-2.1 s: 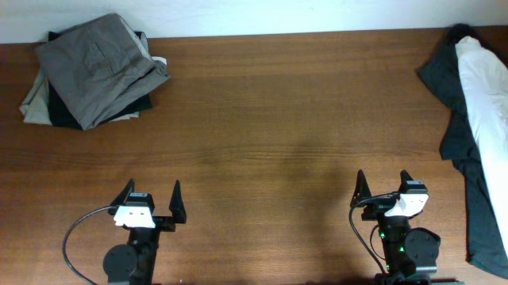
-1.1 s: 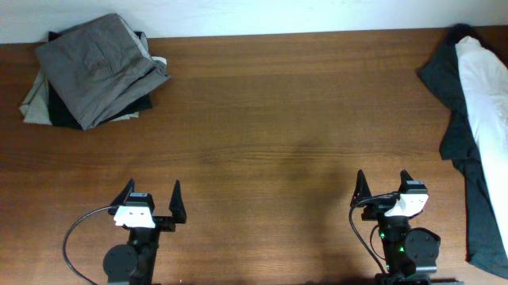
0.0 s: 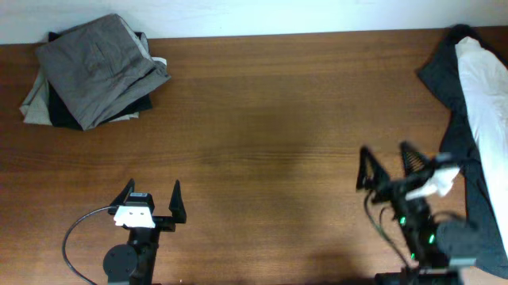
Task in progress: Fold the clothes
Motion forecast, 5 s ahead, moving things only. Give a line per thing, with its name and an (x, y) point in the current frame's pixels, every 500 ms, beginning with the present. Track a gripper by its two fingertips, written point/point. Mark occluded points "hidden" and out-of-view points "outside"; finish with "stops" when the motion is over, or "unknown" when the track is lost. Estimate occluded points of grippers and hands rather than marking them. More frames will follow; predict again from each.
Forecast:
robot's right gripper: (364, 147)/(401, 143) (455, 42)/(501, 58) outside outside (503, 101)/outside (497, 106)/outside (497, 105)/outside (491, 102)/outside outside outside outside

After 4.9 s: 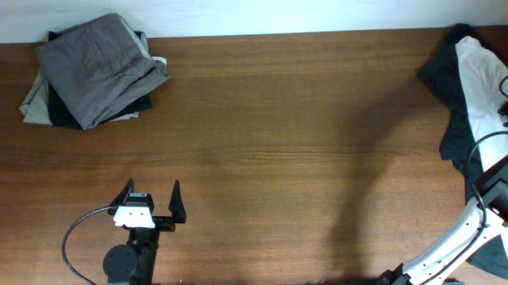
white t-shirt: (492, 123) (492, 123) (492, 123) (448, 112) (256, 109) (247, 116) stops
robot's left gripper: (133, 181)/(175, 181) (133, 181)/(175, 181) (133, 181)/(175, 181) (133, 181)/(175, 181) (133, 181)/(175, 181) (133, 181)/(175, 181) (132, 179)/(175, 180) (132, 134)/(178, 142) (168, 150)/(202, 138) (170, 155)/(197, 140) (181, 154)/(182, 153)
robot's right gripper: outside outside (500, 94)/(500, 94) (353, 25)/(353, 25) (160, 113)/(164, 111) (266, 66)/(307, 61) (299, 83)/(339, 86) (309, 101)/(356, 104) (310, 107)/(358, 106) (298, 105)/(344, 105) (298, 105)/(344, 105)

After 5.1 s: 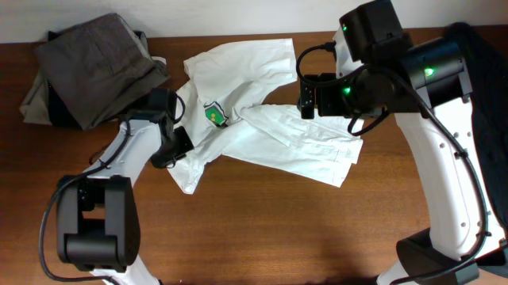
white t-shirt: (247, 116) (245, 115) (245, 115) (245, 115) (245, 115) (256, 117) (270, 120) (280, 125) (275, 135) stops
robot's left gripper: (179, 157)/(179, 157) (144, 152)/(144, 152) (138, 152)/(138, 152) (138, 152)/(138, 152) (138, 152)/(138, 152) (115, 142)/(115, 142) outside (170, 19)/(187, 12) (138, 76)/(181, 64) (83, 153)/(132, 123) (160, 221)/(199, 201)
robot's right gripper: (299, 105)/(345, 105) (323, 134)/(366, 142) (324, 174)/(353, 184) (324, 180)/(348, 190) (330, 176)/(338, 180) (365, 152)/(365, 152) (475, 117)/(475, 117) (382, 32)/(409, 49) (394, 64)/(437, 88) (415, 132)/(464, 160) (390, 162)/(435, 185)

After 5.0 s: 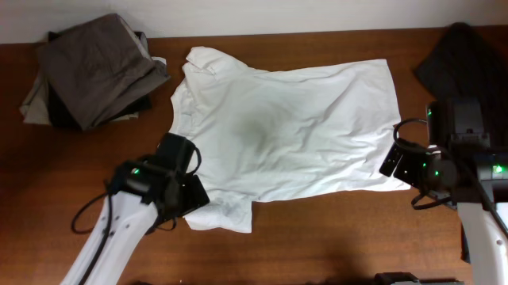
white t-shirt: (275, 135) (275, 135) (275, 136) (275, 136) (275, 136) (275, 137) (282, 145) (289, 151) (287, 140) (289, 137) (289, 135)
robot's left gripper: (157, 219)/(196, 199) (182, 224)/(218, 212) (194, 229)/(217, 224) (202, 238)/(202, 238) (198, 228)/(198, 228) (196, 228)/(196, 228) (190, 230)/(190, 230) (193, 203)/(193, 203) (191, 158)/(191, 158) (195, 152)/(195, 152) (193, 139)/(193, 138)
robot's right gripper: (390, 163)/(435, 186) (390, 158)/(435, 181) (392, 154)/(437, 177) (396, 166)/(431, 194) (388, 168)/(411, 186) (383, 184)/(392, 191) (398, 202)/(399, 202) (411, 195)/(411, 195) (391, 168)/(391, 168) (392, 160)/(392, 160) (394, 152)/(394, 152)

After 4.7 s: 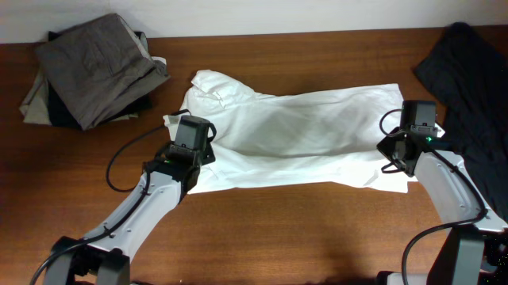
robot's left gripper: (192, 144)/(192, 144) (177, 139)/(208, 128) (206, 166)/(233, 156) (218, 171)/(241, 161) (227, 163)/(235, 159) (222, 126)/(234, 121) (211, 170)/(241, 155) (229, 162)/(232, 161) (216, 150)/(222, 146) (192, 186)/(207, 180) (193, 179)/(198, 178)
robot's right gripper: (396, 152)/(396, 152) (381, 139)/(406, 163) (354, 134)/(382, 156) (351, 137)/(378, 159) (353, 141)/(382, 162) (355, 143)/(382, 161) (355, 144)/(383, 163) (355, 144)/(383, 164) (357, 145)/(385, 164) (390, 168)/(393, 170) (386, 175)/(387, 176)

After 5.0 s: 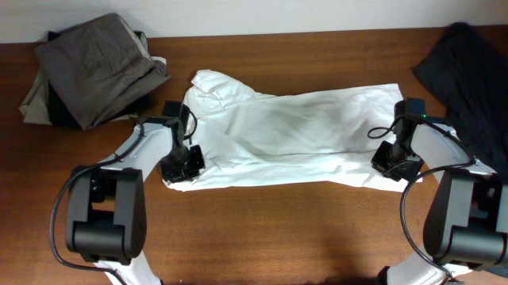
white t-shirt: (289, 135) (270, 142) (268, 145) (265, 147) stops
robot's left gripper: (193, 179)/(198, 178) (170, 183)/(170, 182) (168, 184)/(168, 183) (158, 193)/(158, 193) (125, 187)/(128, 184) (149, 170)/(163, 162) (149, 167)/(163, 159) (149, 167)/(163, 159) (160, 145)/(194, 130) (197, 112)/(225, 97) (193, 108)/(213, 96)
robot's right gripper: (386, 175)/(387, 176) (389, 177)/(389, 177) (372, 189)/(372, 189) (379, 193)/(379, 193) (400, 179)/(402, 180) (354, 168)/(371, 180) (354, 166)/(368, 177) (354, 150)/(368, 162) (352, 113)/(381, 130) (324, 122)/(353, 135) (324, 125)/(354, 137)

